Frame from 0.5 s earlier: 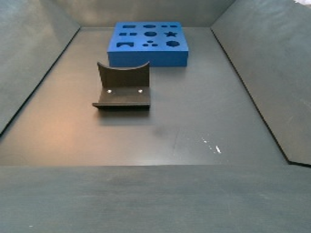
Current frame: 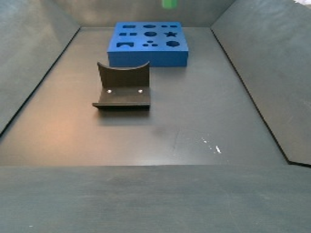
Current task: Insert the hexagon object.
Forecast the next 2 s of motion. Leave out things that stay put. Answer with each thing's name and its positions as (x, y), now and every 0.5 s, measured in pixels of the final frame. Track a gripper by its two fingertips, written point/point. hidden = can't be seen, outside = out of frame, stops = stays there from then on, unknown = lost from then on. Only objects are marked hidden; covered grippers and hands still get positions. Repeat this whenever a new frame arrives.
green hexagonal peg: (170, 0) (174, 13) (174, 26) (173, 33) (171, 40)
robot gripper: outside (167, 9)/(182, 11) (167, 21)/(183, 23) (166, 28)/(181, 31) (165, 36)/(179, 39)

